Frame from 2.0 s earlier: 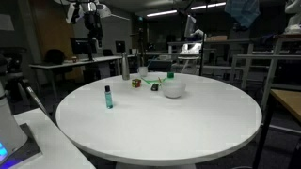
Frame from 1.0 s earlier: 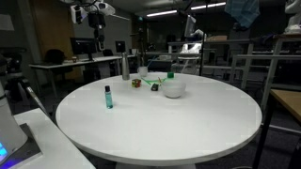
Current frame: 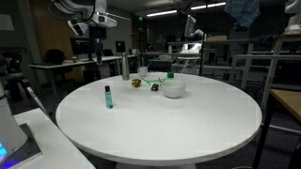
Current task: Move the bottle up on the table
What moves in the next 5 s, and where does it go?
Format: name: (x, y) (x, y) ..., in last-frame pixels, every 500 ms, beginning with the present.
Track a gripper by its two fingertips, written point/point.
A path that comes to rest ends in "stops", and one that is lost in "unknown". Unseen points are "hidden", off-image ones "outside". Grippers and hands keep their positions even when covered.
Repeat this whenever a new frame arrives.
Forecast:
gripper: (100, 65)/(100, 64) (102, 72)/(102, 71) (101, 72)/(102, 71) (101, 74)/(102, 73) (106, 77)/(105, 75) (107, 82)/(105, 79) (106, 86)/(104, 82) (104, 88)/(102, 85) (106, 91)/(102, 87) (108, 90)/(104, 86) (111, 90)/(107, 86)

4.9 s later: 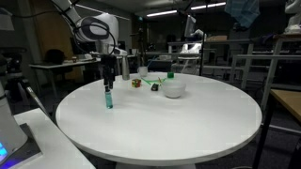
small teal bottle with black cap: (109, 97) (109, 97) (109, 97) (110, 97) (111, 94) (116, 89) (120, 84) (125, 85) (130, 86) (135, 85) (136, 84)
gripper: (111, 89)/(106, 86) (112, 91)/(108, 88) (111, 91)/(110, 90) (111, 91)/(110, 90) (113, 88)/(111, 87) (117, 82)/(115, 82) (121, 78)/(119, 78) (126, 79)/(124, 79) (132, 81)/(130, 80) (136, 79)/(134, 79) (137, 78)/(136, 78)

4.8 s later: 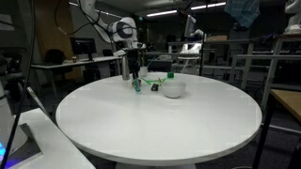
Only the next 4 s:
gripper: (137, 78)/(135, 78) (137, 79)/(135, 79) (136, 80)/(134, 79) (136, 80)/(134, 79) (136, 81)/(134, 80) (137, 82)/(134, 81) (138, 81)/(133, 79) (139, 76)/(134, 74) (139, 63)/(132, 62)

